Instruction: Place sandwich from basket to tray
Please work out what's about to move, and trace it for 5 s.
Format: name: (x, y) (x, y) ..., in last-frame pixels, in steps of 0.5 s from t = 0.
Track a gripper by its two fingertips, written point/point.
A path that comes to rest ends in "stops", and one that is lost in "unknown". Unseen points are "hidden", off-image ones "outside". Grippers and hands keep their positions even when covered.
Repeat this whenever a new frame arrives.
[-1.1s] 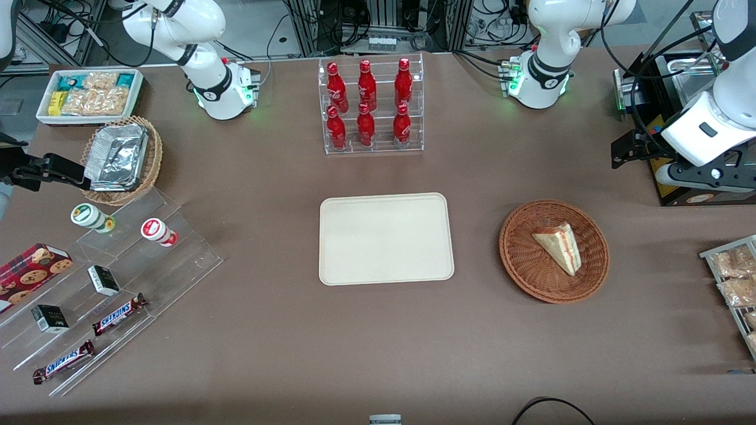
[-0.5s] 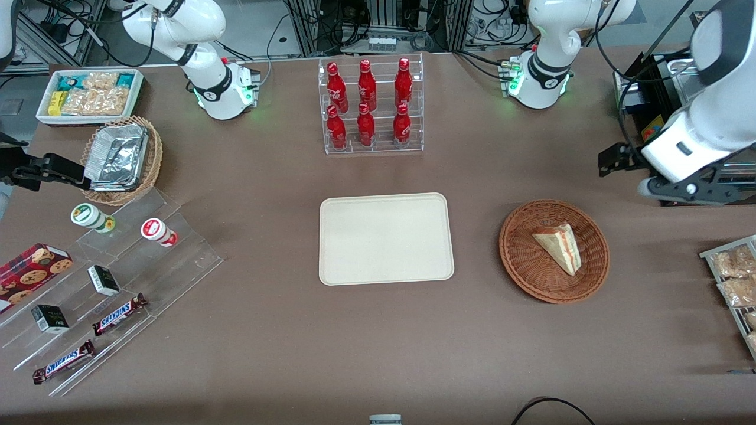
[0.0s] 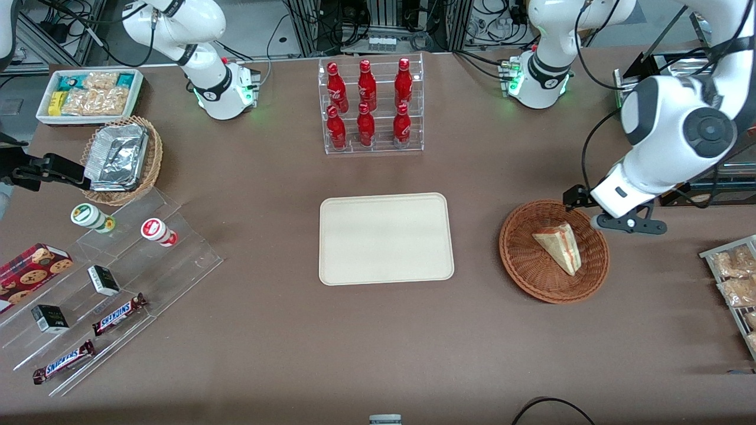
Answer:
triangular sandwich: (560, 248) (560, 248) (560, 248) (560, 248) (560, 248) (560, 248) (558, 246) (522, 247) (462, 247) (408, 243) (388, 240)
gripper: (569, 209)/(608, 213) (563, 222)/(598, 219) (557, 239)/(581, 220) (555, 242)/(576, 221) (549, 248)/(570, 227) (550, 246)/(563, 234) (558, 237)/(564, 233) (526, 236)/(532, 233) (459, 233)/(465, 232) (401, 231)/(407, 229) (378, 223)/(384, 221)

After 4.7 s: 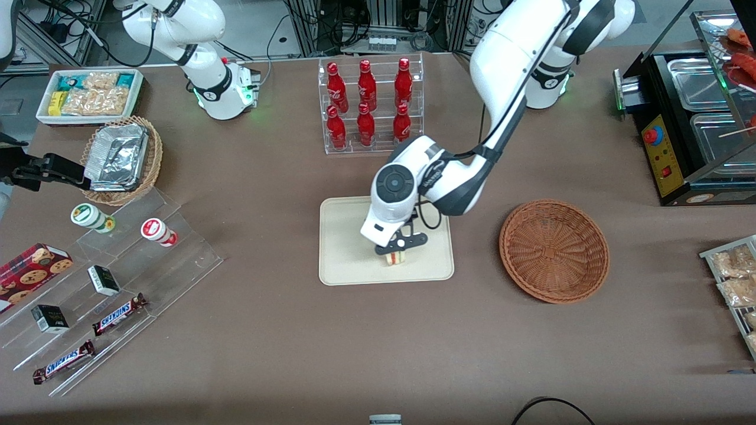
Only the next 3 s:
gripper: (388, 227)/(394, 226) (378, 223)/(384, 222) (376, 228)/(387, 225) (362, 234)/(394, 224) (404, 232)/(442, 226) (505, 231)/(546, 234) (584, 201)/(628, 208)

